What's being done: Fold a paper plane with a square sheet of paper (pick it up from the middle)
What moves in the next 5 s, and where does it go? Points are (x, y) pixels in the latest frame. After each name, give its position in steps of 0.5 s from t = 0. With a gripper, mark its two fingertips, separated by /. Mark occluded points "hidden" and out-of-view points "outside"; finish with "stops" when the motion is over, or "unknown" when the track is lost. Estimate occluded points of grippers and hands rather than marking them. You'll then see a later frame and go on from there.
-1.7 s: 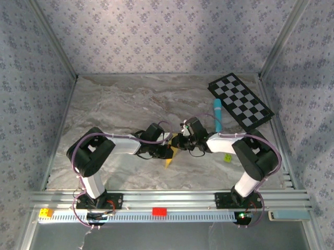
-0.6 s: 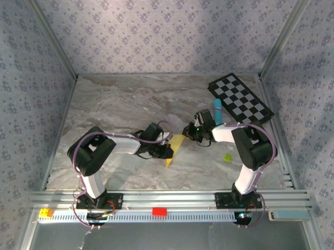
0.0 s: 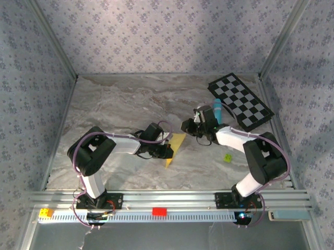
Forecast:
robot's left gripper: (173, 157)/(173, 157) (173, 158)/(173, 158) (177, 150)/(178, 150) (171, 160)/(172, 160) (169, 163)/(169, 163) (173, 154)/(173, 154) (173, 154)/(173, 154) (173, 154)/(174, 154) (164, 141)/(166, 141) (164, 149)/(166, 148) (164, 155)/(167, 154)
robot's right gripper: (181, 127)/(183, 128) (178, 141)/(179, 141) (178, 140)/(178, 140) (178, 141)/(178, 141) (177, 141)/(178, 141) (177, 141)/(178, 141) (178, 140)/(178, 140) (187, 130)/(188, 130) (183, 142)/(185, 142) (180, 144)/(183, 144) (178, 146)/(181, 147)

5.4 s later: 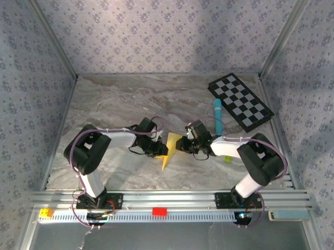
yellow folded paper plane: (170, 147) (166, 142) (161, 139) (154, 142) (152, 143) (153, 142) (155, 142) (156, 141) (157, 141) (158, 140) (160, 137)
robot's left gripper: (165, 156)/(168, 156) (169, 156)/(170, 156) (157, 143)/(157, 143) (150, 148)/(150, 148) (150, 148)/(151, 148) (150, 148)/(152, 148) (152, 147)/(153, 147) (153, 148)/(155, 148) (153, 148)/(155, 148) (153, 146)/(157, 147) (154, 142)/(159, 142)
robot's right gripper: (176, 147)/(178, 147) (176, 148)/(179, 149) (181, 145)/(183, 145) (180, 146)/(183, 146) (181, 145)/(183, 146) (181, 146)/(183, 147) (181, 146)/(184, 147) (181, 146)/(184, 147) (181, 146)/(184, 147) (181, 147)/(184, 147) (183, 144)/(186, 145)

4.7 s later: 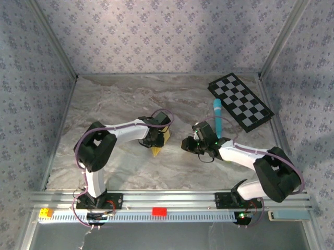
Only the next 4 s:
yellow folded paper plane: (159, 139) (161, 135) (160, 134) stops
robot's left gripper: (153, 144)/(158, 144) (154, 142)/(160, 142) (154, 138)/(161, 138) (144, 126)/(155, 125) (88, 127)/(106, 121) (90, 127)/(108, 124) (91, 124)/(109, 120) stops
robot's right gripper: (182, 146)/(185, 147) (184, 144)/(187, 145) (185, 142)/(188, 143) (198, 131)/(207, 133) (229, 126)/(244, 128) (227, 121)/(240, 122) (222, 121)/(240, 121) stops

